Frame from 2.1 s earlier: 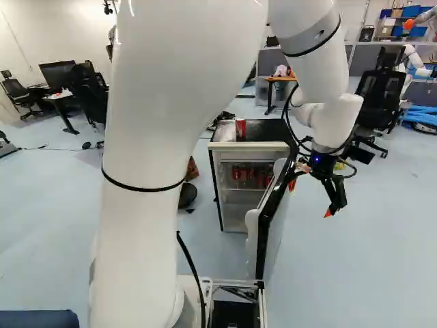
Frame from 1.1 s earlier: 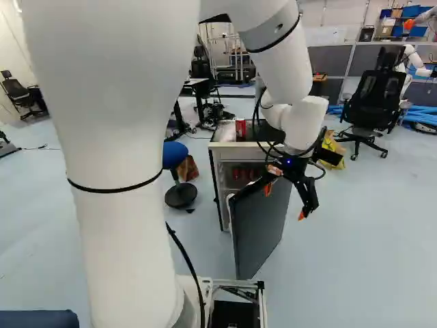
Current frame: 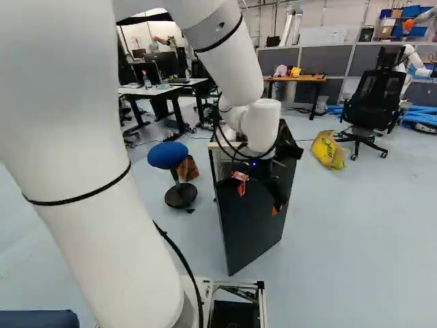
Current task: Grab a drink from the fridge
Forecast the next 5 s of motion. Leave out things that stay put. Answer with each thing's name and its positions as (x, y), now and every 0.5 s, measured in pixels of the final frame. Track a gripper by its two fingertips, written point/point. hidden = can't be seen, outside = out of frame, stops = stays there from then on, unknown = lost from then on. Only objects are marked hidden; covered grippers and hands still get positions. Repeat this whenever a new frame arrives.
black mini fridge door: (254, 211) (253, 208) (251, 205) (251, 202) (251, 199) (251, 196) stops
black gripper with orange fingertips: (242, 196)/(272, 216) (231, 194)/(262, 210) (222, 187)/(253, 200) (218, 180)/(248, 188) (215, 173)/(244, 179) (214, 167)/(242, 172) (215, 162)/(243, 165) (215, 160)/(243, 163) (214, 161)/(243, 164) (214, 159)/(243, 162) (214, 157)/(244, 160)

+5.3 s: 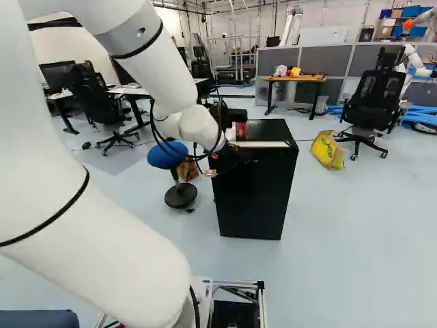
black gripper with orange fingertips: (214, 156)/(244, 159) (221, 143)/(253, 146) (224, 137)/(255, 139) (226, 132)/(257, 134) (228, 128)/(257, 129) (229, 125)/(257, 126) (230, 123)/(257, 124) (231, 123)/(258, 124) (233, 123)/(259, 124) (234, 124)/(259, 125) (236, 126)/(257, 127)

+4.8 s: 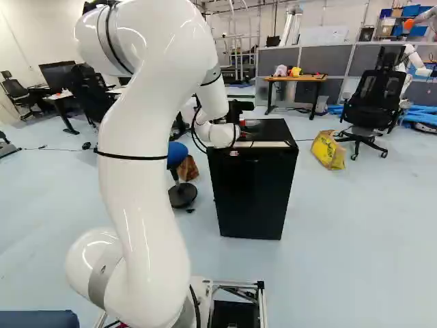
red soda can: (240, 129) (242, 129) (243, 127) (243, 121) (242, 120) (238, 122) (229, 125) (217, 134) (206, 146) (199, 155) (197, 160)
black gripper with orange fingertips: (235, 126)/(259, 126) (237, 126)/(253, 127) (238, 124)/(250, 125) (237, 119)/(250, 120) (237, 118)/(249, 119) (232, 120)/(244, 120) (223, 123)/(236, 124) (211, 131)/(225, 132) (199, 143)/(214, 143) (192, 152)/(207, 152) (189, 156)/(204, 157)

